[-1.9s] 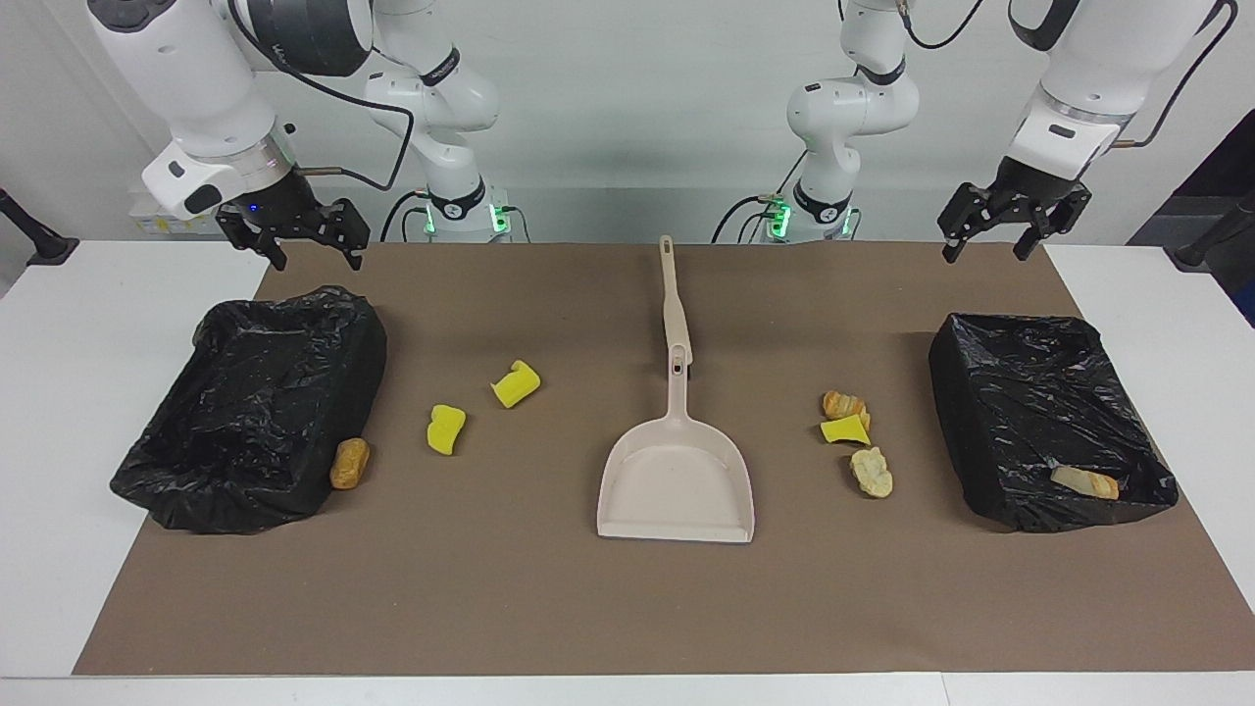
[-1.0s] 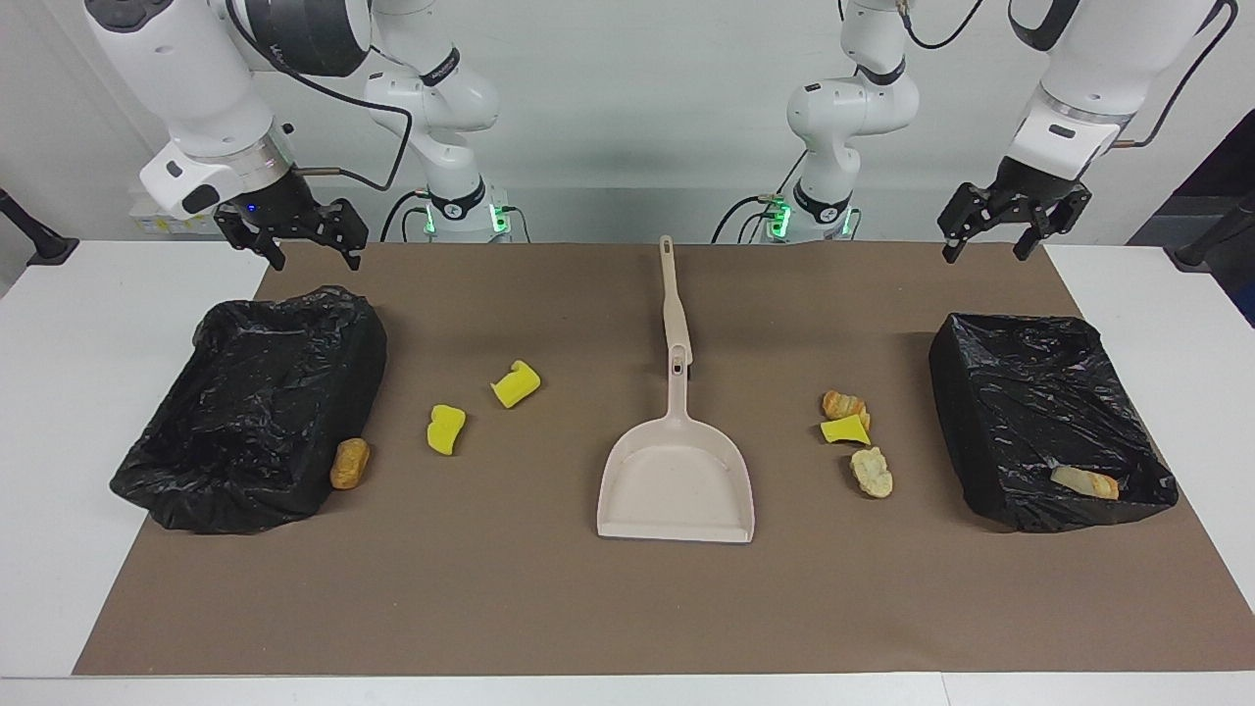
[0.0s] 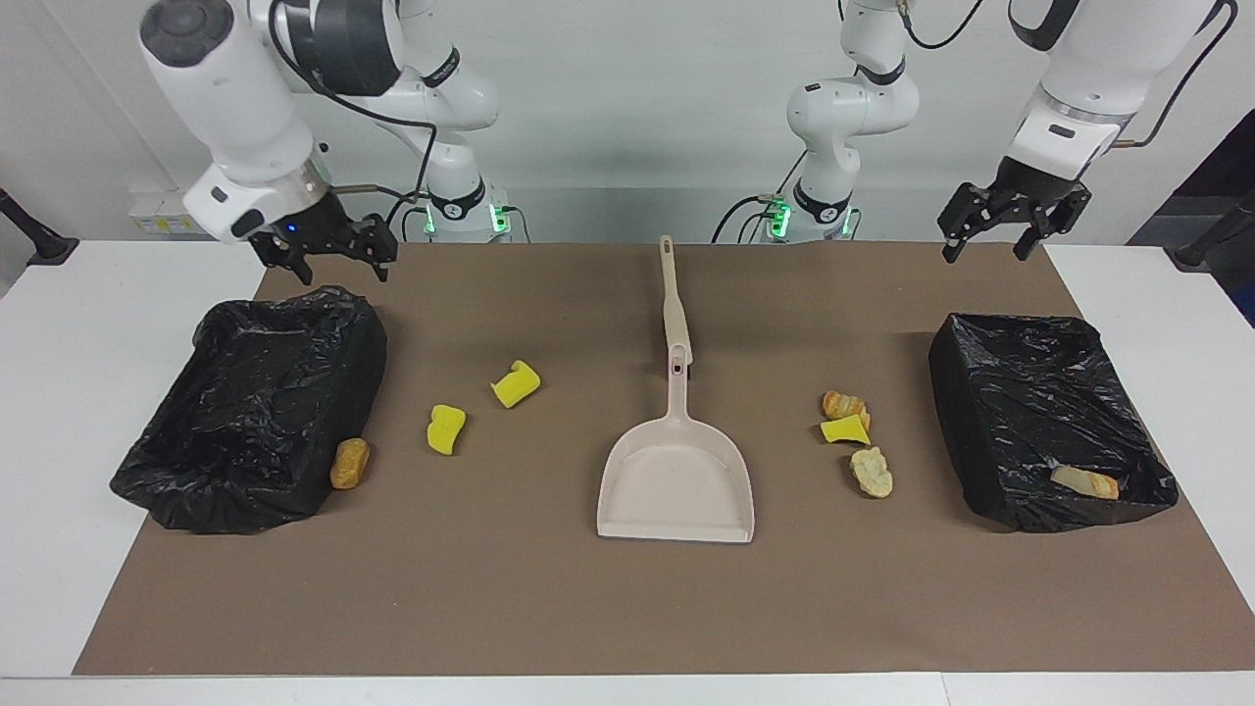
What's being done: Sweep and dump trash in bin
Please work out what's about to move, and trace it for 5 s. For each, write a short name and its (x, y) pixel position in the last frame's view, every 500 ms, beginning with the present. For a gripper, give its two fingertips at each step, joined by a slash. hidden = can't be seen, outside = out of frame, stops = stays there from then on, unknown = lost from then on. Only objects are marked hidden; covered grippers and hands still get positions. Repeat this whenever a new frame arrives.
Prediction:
beige dustpan: (675, 471) (675, 471) (675, 471) (675, 471) (674, 471) (671, 471) (659, 471) (659, 471) (628, 467) (581, 455) (545, 443)
robot's right gripper: (315, 282)/(384, 279) (396, 346)/(462, 337) (488, 380)/(550, 378) (592, 387)/(647, 395) (647, 378)/(699, 387) (663, 387)/(685, 391) (659, 388)/(683, 392) (658, 391)/(676, 393) (618, 379)/(638, 379) (532, 365)/(552, 360) (481, 366)/(500, 355)

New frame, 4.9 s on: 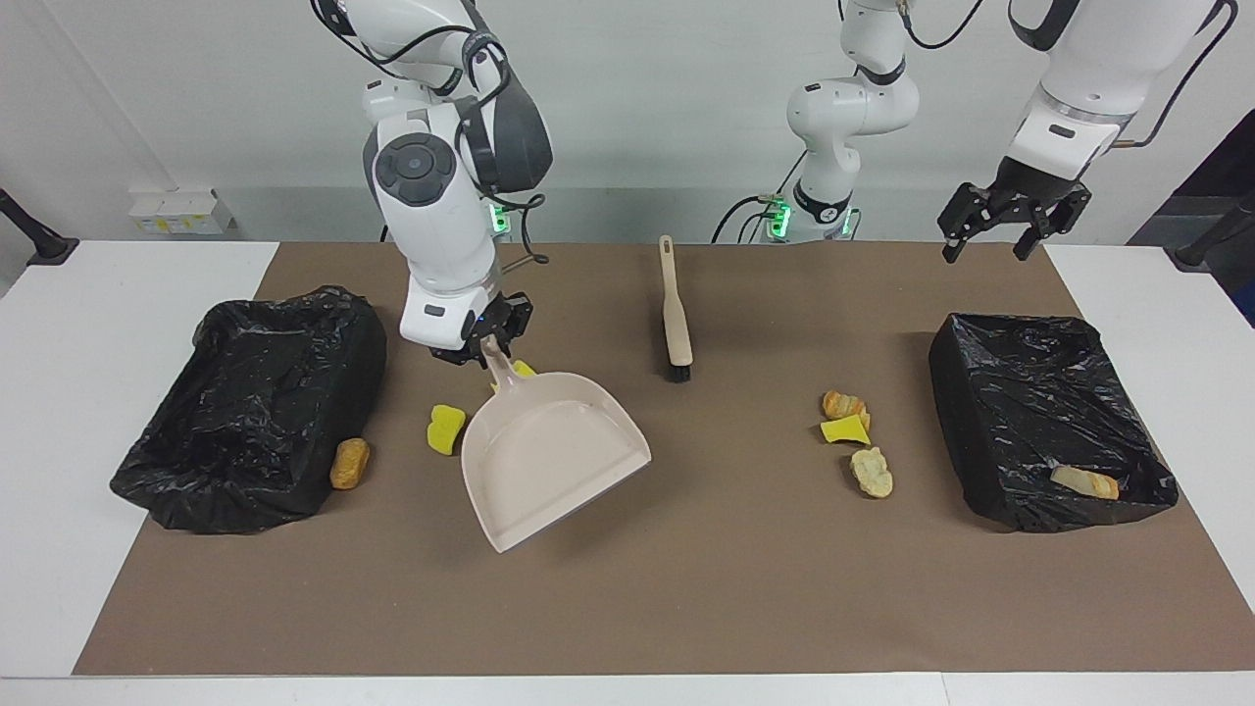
beige dustpan: (549, 445) (533, 437) (516, 422) (504, 401) (514, 384) (531, 376) (533, 375) (535, 375) (549, 377) (590, 378) (613, 383)
beige hand brush with black bristles: (675, 318) (675, 318) (675, 318) (675, 318) (675, 318) (675, 318) (680, 317) (708, 317) (797, 331) (884, 372) (858, 387)
brown croissant piece: (845, 408) (845, 408) (845, 408) (845, 408) (845, 408) (845, 408) (845, 408) (845, 408) (845, 408) (845, 408) (821, 400)
robot's left gripper: (953, 258)/(1019, 255) (953, 258)/(1019, 255) (900, 262)/(964, 259) (753, 266)/(809, 261) (664, 282)/(712, 279) (650, 284)/(696, 282) (662, 286)/(679, 285) (684, 278)/(697, 277) (772, 285)/(785, 283) (862, 328)/(876, 326) (844, 357)/(856, 354)
robot's right gripper: (485, 364)/(504, 355) (467, 370)/(484, 357) (413, 379)/(427, 363) (408, 381)/(416, 362) (420, 382)/(424, 364) (447, 384)/(447, 366) (444, 384)/(445, 366) (444, 383)/(445, 366) (458, 385)/(458, 368) (512, 388)/(510, 372) (537, 384)/(537, 369)

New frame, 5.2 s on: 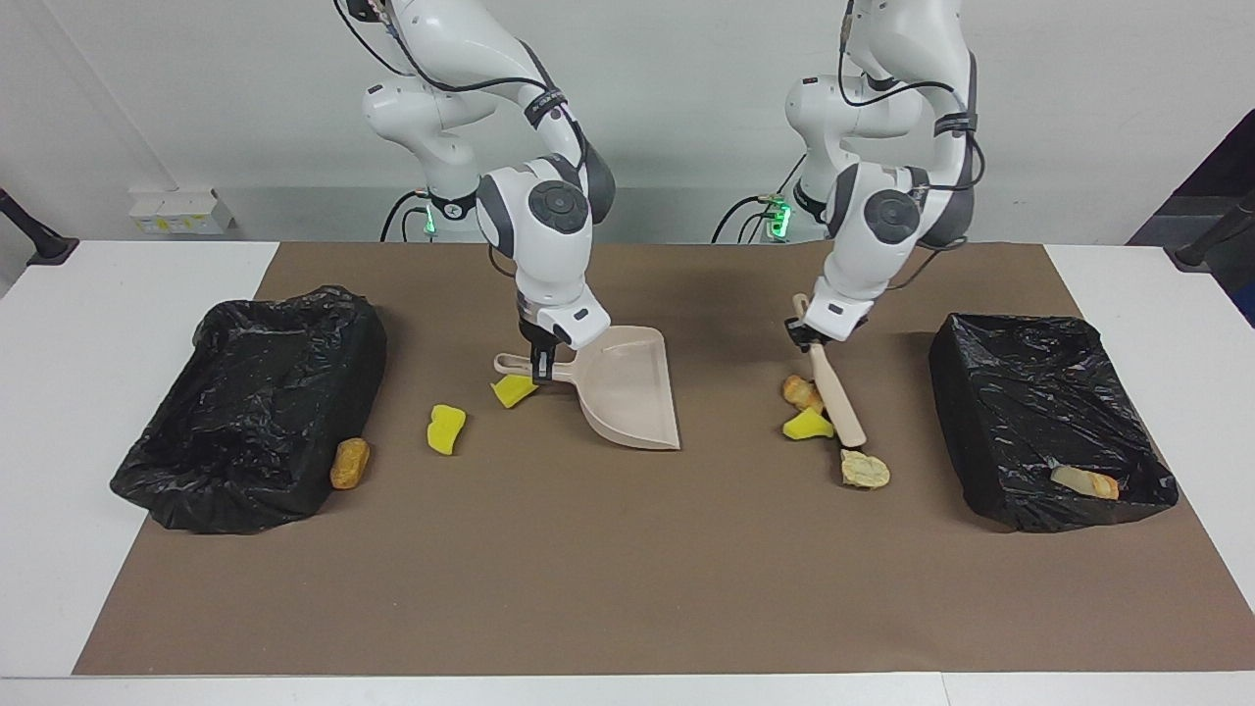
beige hand brush with black bristles: (833, 384) (734, 367) (685, 345) (761, 341) (880, 395) (884, 429) (797, 409) (700, 369) (704, 342) (772, 401) (744, 421)
brown croissant piece: (802, 394) (705, 377) (630, 362) (618, 366) (618, 367) (618, 367) (618, 367) (618, 367) (618, 367) (614, 368) (607, 380)
yellow sponge piece: (808, 426) (705, 418) (661, 416) (659, 416) (659, 416) (659, 416) (659, 416) (657, 415) (639, 407) (634, 408) (622, 421)
pale bread slice: (865, 469) (863, 467) (863, 467) (863, 467) (863, 467) (851, 466) (766, 461) (706, 449) stops
robot's left gripper: (803, 350)/(816, 347) (713, 327)/(726, 326) (668, 304)/(681, 305) (735, 294)/(749, 294) (859, 354)/(873, 351) (860, 386)/(874, 384) (783, 368)/(797, 368) (698, 330)/(711, 332) (711, 300)/(724, 304) (791, 348)/(805, 352) (763, 385)/(777, 390)

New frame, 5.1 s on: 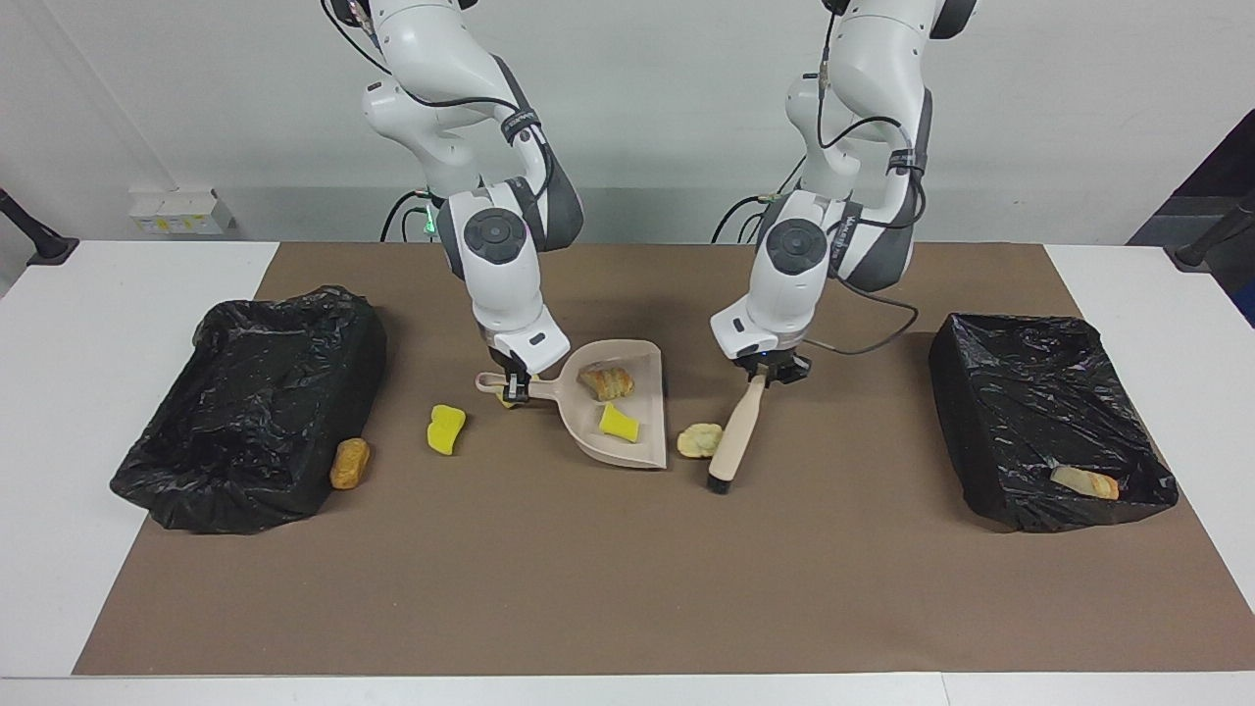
beige dustpan: (606, 400) (615, 394) (618, 391) (621, 388) (620, 393) (604, 403) (555, 412) (431, 417) (324, 403) (245, 376) (190, 361)
beige hand brush with black bristles: (737, 424) (718, 406) (683, 367) (697, 334) (715, 299) (688, 281) (671, 289) stops
brown croissant piece: (606, 382) (612, 377) (612, 373) (615, 371) (614, 378) (603, 387) (555, 393) (438, 395) (343, 380) (263, 354) (210, 339)
yellow sponge piece: (620, 424) (629, 416) (633, 412) (608, 406) (601, 411) (588, 423) (532, 430) (402, 432) (299, 415) (215, 386) (161, 369)
pale bread slice: (700, 439) (691, 420) (659, 398) (655, 384) (648, 391) (635, 403) (581, 413) (449, 419) (346, 407) (265, 382) (235, 370)
robot's left gripper: (753, 380)/(766, 385) (729, 361)/(743, 365) (687, 322)/(700, 326) (693, 289)/(707, 292) (708, 252)/(722, 253) (671, 242)/(683, 241) (654, 255)/(666, 254) (653, 262)/(665, 261) (652, 271)/(680, 267) (682, 298)/(727, 287) (750, 305)/(798, 295)
robot's right gripper: (524, 401)/(526, 385) (535, 397)/(535, 382) (539, 398)/(538, 383) (543, 397)/(542, 382) (538, 400)/(538, 385) (521, 414)/(523, 398) (457, 415)/(461, 397) (322, 411)/(331, 393) (224, 386)/(237, 369) (134, 354)/(149, 338) (62, 330)/(75, 313)

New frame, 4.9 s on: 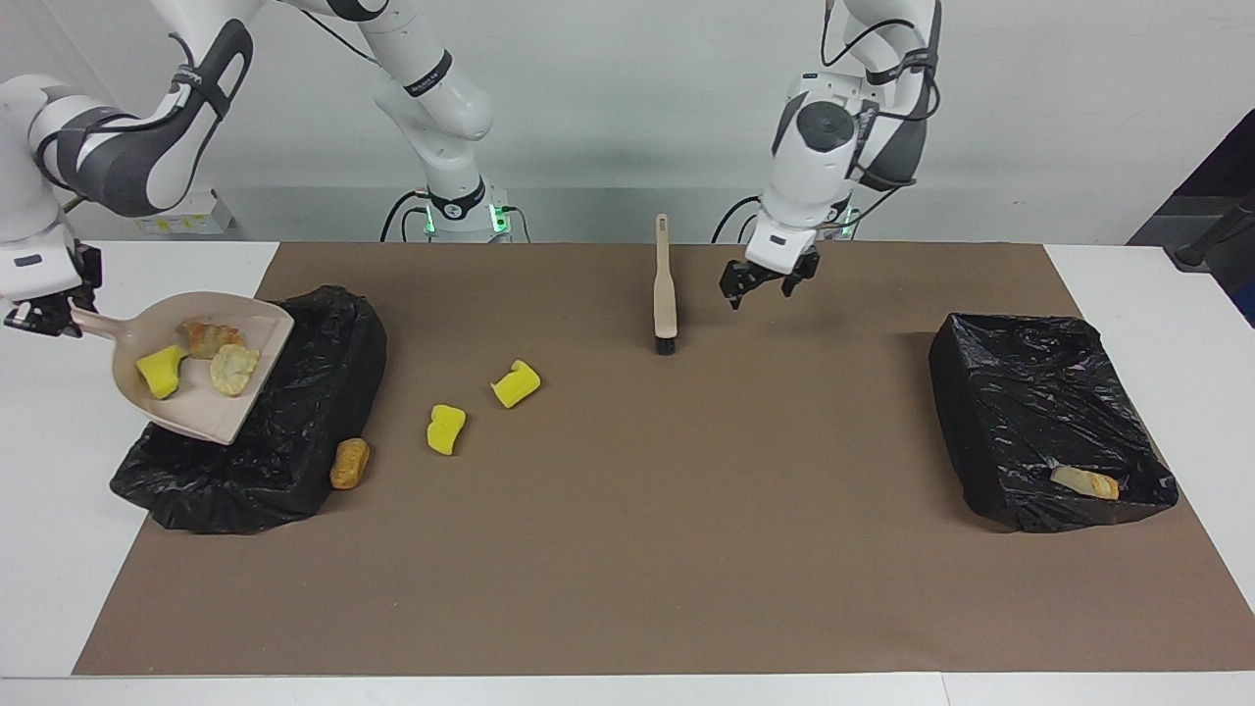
beige dustpan: (194, 363) (162, 351) (126, 338) (72, 309) (130, 320) (219, 345) (325, 387) (430, 429) (512, 453) (597, 470) (646, 491)
brown croissant piece: (212, 339) (201, 338) (203, 345) (249, 361) (249, 361) hidden hidden (249, 361) stops
yellow sponge piece: (161, 369) (161, 370) (172, 377) (200, 390) (202, 388) hidden hidden (202, 388) stops
robot's left gripper: (738, 307)/(785, 295) (829, 310)/(881, 303) (911, 295)/(969, 294) (961, 258)/(1028, 256) (923, 278)/(990, 280) (928, 284)/(1000, 285) (960, 282)/(1032, 280) (925, 289)/(996, 289) stops
robot's right gripper: (71, 333)/(85, 316) (31, 322)/(41, 303) outside/(1, 283) outside outside/(6, 259) (95, 318)/(106, 300) (227, 353)/(241, 337) (358, 369)/(375, 357) (481, 369)/(500, 365) (581, 383)/(600, 382) (644, 416)/(663, 416)

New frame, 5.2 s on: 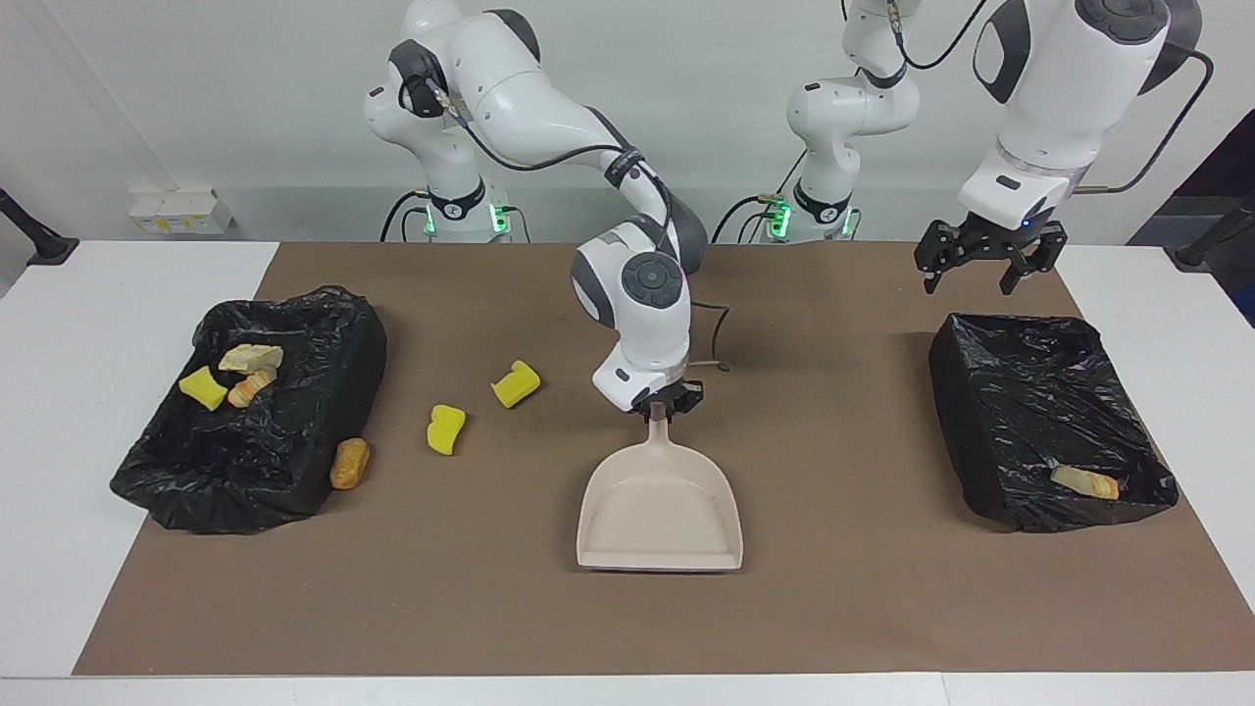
beige hand brush with black bristles: hidden hidden (665, 292) (665, 292) (665, 292) (665, 292) (663, 292) (648, 293) (624, 296) (555, 316) (471, 361)
robot's left gripper: (933, 289)/(1004, 289) (936, 304)/(1008, 305) (918, 360)/(985, 360) (906, 368)/(973, 368) (904, 368)/(972, 368) (895, 367)/(963, 367) (895, 367)/(963, 367) (895, 367)/(963, 367) (895, 367)/(963, 367) (810, 382)/(873, 380) (672, 410)/(730, 407)
robot's right gripper: (649, 420)/(669, 420) (631, 395)/(686, 394) (609, 336)/(664, 334) (595, 284)/(647, 282) (616, 259)/(663, 258) (642, 255)/(679, 256) (652, 257)/(671, 258) (657, 258)/(669, 258) (628, 255)/(641, 257) (561, 263)/(575, 265) (455, 316)/(470, 317)

